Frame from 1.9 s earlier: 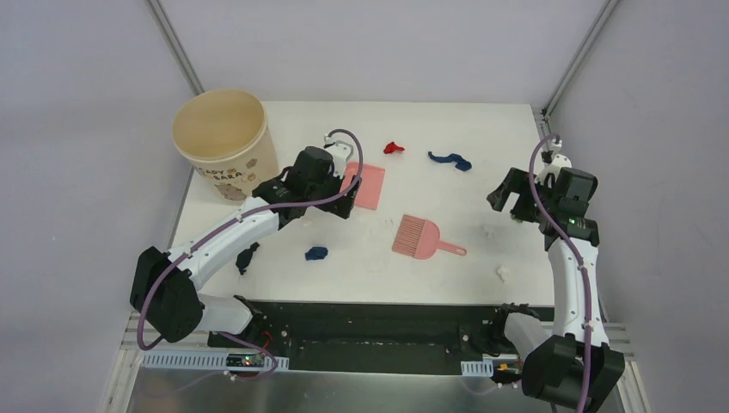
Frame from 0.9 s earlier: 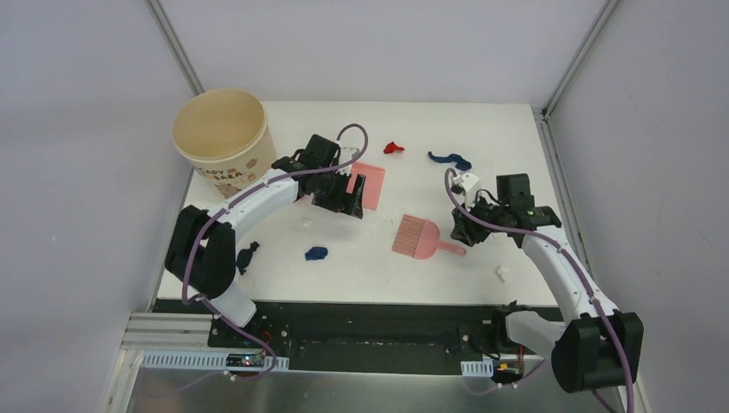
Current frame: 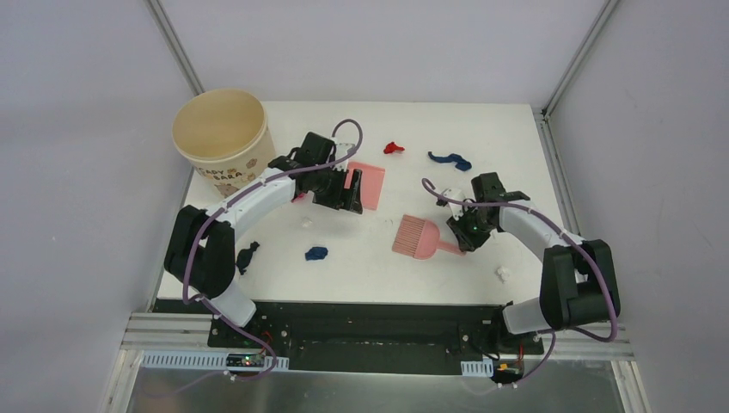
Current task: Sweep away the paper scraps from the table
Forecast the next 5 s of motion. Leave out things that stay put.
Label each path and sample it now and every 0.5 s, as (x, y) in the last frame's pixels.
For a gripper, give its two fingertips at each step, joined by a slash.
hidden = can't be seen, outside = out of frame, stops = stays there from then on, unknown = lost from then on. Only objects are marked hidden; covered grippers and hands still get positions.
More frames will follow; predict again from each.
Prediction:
pink hand brush: (424, 237) (424, 237) (425, 224) (414, 230) (412, 234) (408, 238) (408, 237) (408, 235) (407, 235) (400, 241) (393, 246)
robot's left gripper: (341, 205)/(363, 209) (343, 206)/(362, 209) (352, 206)/(371, 208) (371, 216)/(386, 218) (394, 234)/(400, 258) (387, 262)/(387, 286) (382, 233)/(392, 263) (383, 236)/(391, 266) (385, 239)/(391, 266) (398, 251)/(395, 276) (404, 258)/(403, 261)
robot's right gripper: (461, 249)/(463, 245) (459, 249)/(461, 247) (458, 242)/(458, 242) (448, 244)/(448, 244) (443, 244)/(443, 244) (442, 245)/(453, 233) (437, 260)/(443, 250) (439, 257)/(442, 251) (439, 252)/(439, 252) (429, 267)/(430, 266) (426, 270)/(426, 269)

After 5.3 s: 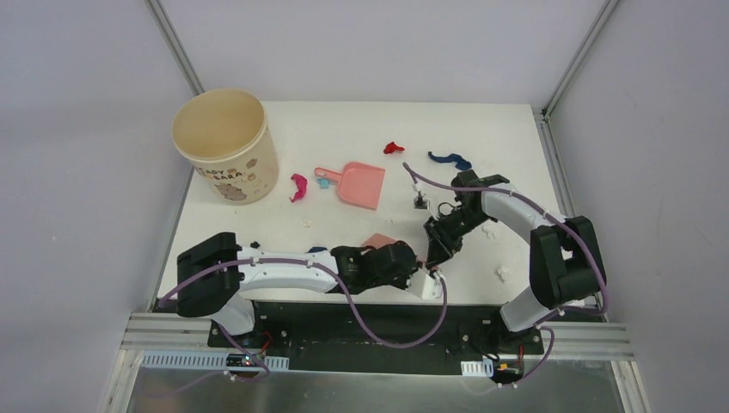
pink hand brush: (390, 250) hidden (400, 279) (399, 286) (400, 285) (401, 283) (402, 284) (402, 284) (411, 266) (426, 237) (437, 226)
robot's left gripper: (403, 257)/(403, 259) (409, 248)/(409, 249) (410, 278)/(410, 280) (412, 274)/(412, 275) (413, 271)/(413, 272) (415, 269)/(415, 270) (415, 269)/(415, 270) (415, 269)/(415, 270) (415, 266)/(415, 267) (374, 199)/(390, 216) (340, 159)/(362, 172)
robot's right gripper: (427, 266)/(429, 262) (437, 248)/(445, 228) (436, 262)/(439, 247) (438, 263)/(439, 249) (437, 274)/(438, 256) (436, 272)/(436, 260) (436, 268)/(436, 260) (435, 269)/(436, 264) (435, 268)/(435, 267) (452, 235)/(452, 235) (467, 221)/(467, 221)

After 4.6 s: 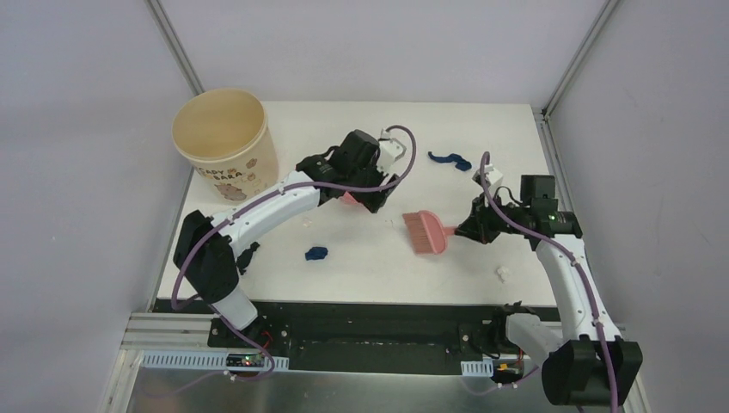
pink hand brush: (431, 232) (437, 225) (444, 219) (445, 218) (445, 219) (444, 221) (444, 221) (446, 222) (496, 211) (522, 224) (521, 259)
pink dustpan: (355, 184) (358, 185) (360, 187) (374, 200) (380, 205) (381, 204) (382, 204) (384, 204) (412, 223) (424, 238) (420, 246)
light blue paper scrap: hidden hidden (327, 189) (342, 215) (349, 225) (349, 225) (349, 225) (349, 224) hidden hidden hidden
robot's left gripper: (365, 184)/(384, 202) (338, 164)/(359, 175) (342, 174)/(360, 183) (360, 203)/(373, 210) (352, 204)/(368, 216) (350, 209)/(361, 221) (352, 215)/(359, 224) (354, 216)/(358, 222) (374, 226)/(378, 233) (380, 248)/(383, 256) (379, 257)/(382, 264)
robot's right gripper: (456, 230)/(456, 230) (467, 222)/(468, 221) (468, 221)/(469, 221) (468, 221)/(469, 221) (468, 222)/(469, 221) (468, 223)/(468, 223) (468, 224)/(468, 224) (468, 225)/(469, 224) (506, 194)/(506, 194) (572, 227)/(573, 227) (554, 262)/(555, 262)

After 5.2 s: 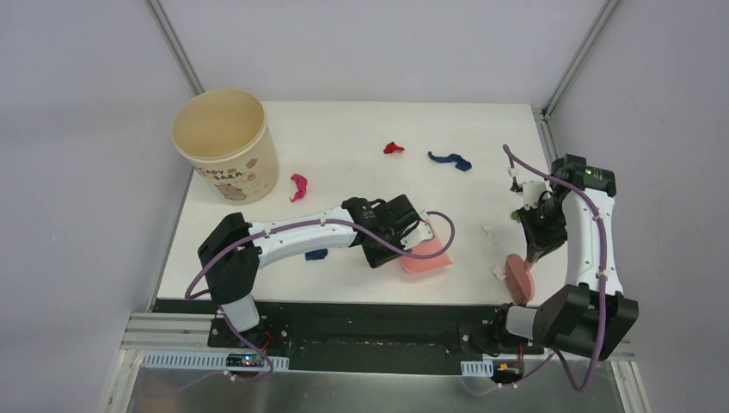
pink hand brush: (521, 275) (489, 230) (518, 206) (490, 224) (445, 251) (448, 236) (454, 243) (452, 260) (453, 245) (454, 230) (453, 228)
pink dustpan: (418, 250) (411, 265) (409, 273) (411, 281) (411, 285) (411, 275) (387, 274) (376, 284) (383, 281) (390, 277) (391, 277)
white paper scrap: (498, 272) (457, 258) (457, 258) (456, 260) (445, 293) (444, 293) (443, 294) (441, 294) hidden hidden hidden
small white paper scrap: (487, 232) hidden (487, 232) (484, 233) hidden hidden hidden hidden hidden (428, 211) (428, 211)
robot's left gripper: (379, 257)/(381, 264) (373, 263)/(376, 270) (372, 270)/(374, 277) (374, 277)/(376, 284) (369, 282)/(371, 289) (368, 271)/(370, 278) (337, 269)/(339, 277) (332, 291)/(336, 299) (352, 286)/(357, 297) (344, 276)/(357, 296) (345, 283)/(355, 300)
robot's right gripper: (531, 258)/(532, 258) (509, 212)/(510, 212) (533, 193)/(534, 193) (493, 212)/(494, 212) (457, 235)/(458, 234) (466, 222)/(467, 222) (477, 228)/(478, 228) (471, 254)/(472, 254) (471, 224)/(472, 224) (478, 217)/(479, 217) (478, 217)/(479, 217)

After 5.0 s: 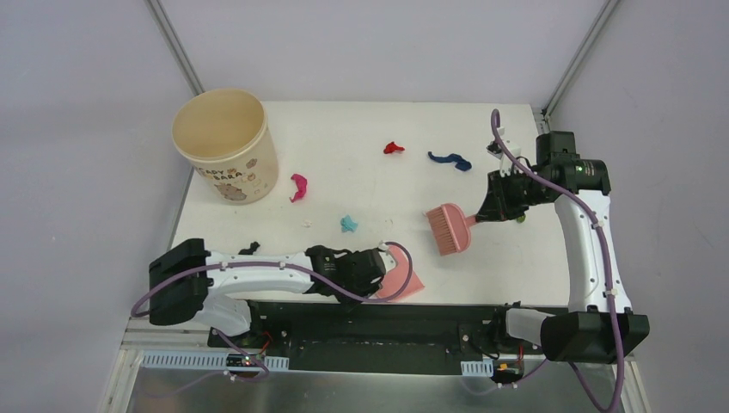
pink hand brush: (453, 228) (458, 226) (500, 207) (550, 194) (503, 217) (460, 239) (467, 203) (445, 208) (443, 221) (459, 187) (469, 137)
pink dustpan: (391, 277) (392, 273) (420, 261) (425, 277) (423, 270) (423, 269) (417, 266) (409, 256) (407, 252) (403, 257) (393, 263)
robot's left gripper: (345, 283)/(355, 299) (350, 291)/(354, 298) (372, 278)/(376, 286) (390, 273)/(393, 281) (383, 270)/(386, 277) (384, 272)/(387, 280) (377, 273)/(381, 281) (367, 267)/(372, 273) (368, 265)/(373, 271) (364, 270)/(369, 276) (354, 276)/(360, 282)
robot's right gripper: (478, 217)/(479, 217) (479, 218)/(479, 218) (520, 196)/(521, 196) (555, 176)/(556, 176) (499, 196)/(500, 196) (465, 230)/(466, 230) (484, 186)/(484, 186) (459, 173)/(460, 173) (449, 208)/(450, 208) (484, 154)/(485, 153) (473, 122)/(474, 122)

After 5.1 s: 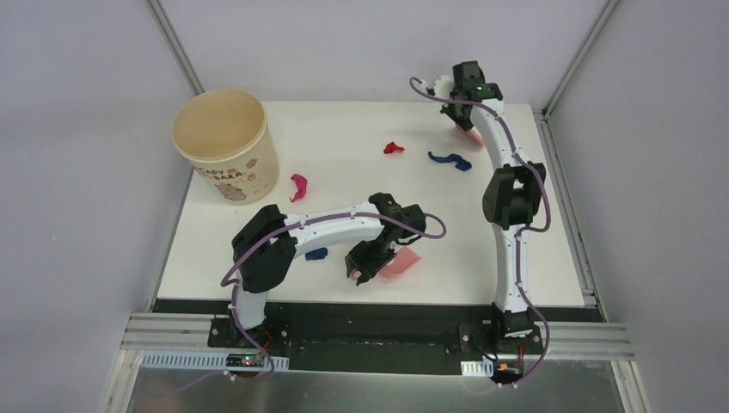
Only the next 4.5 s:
pink hand brush: (470, 131) (432, 188) (428, 216) (430, 199) (450, 205) (453, 230) (451, 252) (459, 244) (468, 232) (473, 226)
pink dustpan: (392, 264) (402, 259) (409, 257) (415, 256) (409, 260) (407, 267) (411, 268) (409, 254) (407, 238) (407, 233)
long dark blue paper scrap: (451, 160) (435, 207) (431, 250) (435, 246) (430, 245) hidden hidden hidden (428, 218) (427, 220)
robot's left gripper: (353, 277)/(358, 284) (362, 276)/(368, 282) (371, 272)/(377, 278) (379, 271)/(384, 278) (374, 271)/(379, 278) (361, 282)/(365, 289) (368, 277)/(373, 284) (375, 267)/(379, 274) (371, 258)/(376, 264) (353, 270)/(358, 277)
robot's right gripper: (468, 125)/(468, 125) (435, 178)/(436, 177) (441, 204)/(441, 204) (447, 183)/(447, 183) (472, 180)/(473, 180) (464, 221)/(465, 221) (460, 231)/(460, 230) (471, 230)/(471, 229) (494, 209)/(495, 209) (489, 213)/(490, 213)

